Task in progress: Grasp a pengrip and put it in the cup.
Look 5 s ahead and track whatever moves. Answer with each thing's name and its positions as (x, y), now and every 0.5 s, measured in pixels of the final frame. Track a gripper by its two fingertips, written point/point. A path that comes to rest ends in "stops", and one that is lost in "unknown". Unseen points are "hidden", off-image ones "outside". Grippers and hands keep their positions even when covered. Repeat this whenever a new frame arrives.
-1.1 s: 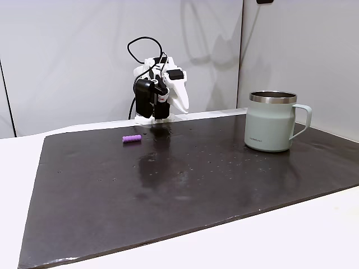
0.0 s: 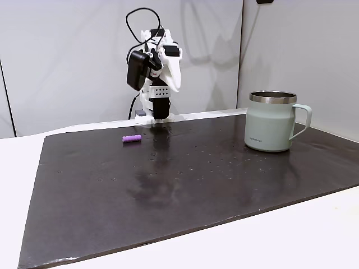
purple pen grip: (132, 138) (132, 138) (132, 138) (132, 138) (132, 138) (131, 137) (129, 120) (140, 78) (170, 65) (225, 58) (263, 75)
white robot gripper: (178, 89)/(177, 92) (157, 93)/(154, 95) (136, 96)/(130, 98) (127, 114)/(122, 112) (131, 138)/(126, 132) (133, 141)/(130, 136) (130, 122)/(128, 118) (142, 79)/(140, 77) (172, 65)/(169, 64) (228, 59)/(222, 59) (268, 72)/(258, 73)

